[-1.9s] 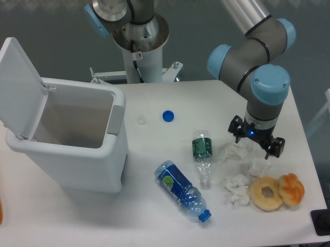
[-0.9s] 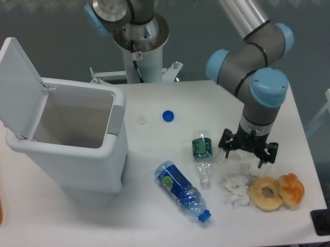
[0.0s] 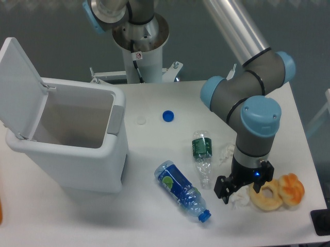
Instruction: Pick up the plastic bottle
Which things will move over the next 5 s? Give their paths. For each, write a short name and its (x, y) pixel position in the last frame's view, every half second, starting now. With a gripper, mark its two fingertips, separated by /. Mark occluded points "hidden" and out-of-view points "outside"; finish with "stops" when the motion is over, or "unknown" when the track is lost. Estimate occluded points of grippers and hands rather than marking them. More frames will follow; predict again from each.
gripper: (256, 192)/(228, 203) (234, 190)/(207, 204) (222, 184)/(196, 198) (215, 187)/(188, 201) (216, 198)/(189, 212) (221, 201)/(195, 216) (226, 204)/(202, 220) (226, 207)/(203, 225) (223, 208)/(201, 225) (220, 212)/(204, 224) (217, 214)/(207, 222)

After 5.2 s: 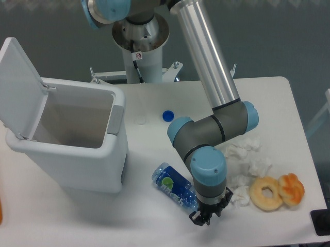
blue-labelled plastic bottle: (180, 191) (181, 191) (194, 184) (207, 199) (211, 216) (217, 223) (220, 224) stops
gripper: (215, 216)/(209, 221) (215, 218)/(213, 220) (226, 218)/(226, 219) (241, 207)/(241, 207) (234, 203)/(234, 203) (233, 202)/(233, 202) (239, 198)/(231, 198) (246, 193)/(215, 190) (246, 203)/(216, 197) (245, 200)/(216, 194) (244, 196)/(216, 191)

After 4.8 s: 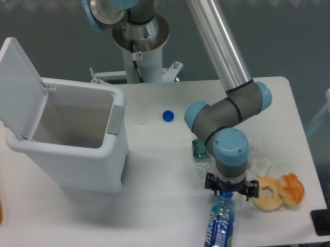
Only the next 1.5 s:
blue-labelled plastic bottle: (221, 225) (220, 225) (222, 226) (228, 225)
gripper: (247, 198)/(218, 192) (242, 197)/(216, 192) (234, 197)/(225, 195) (235, 196)/(232, 196)

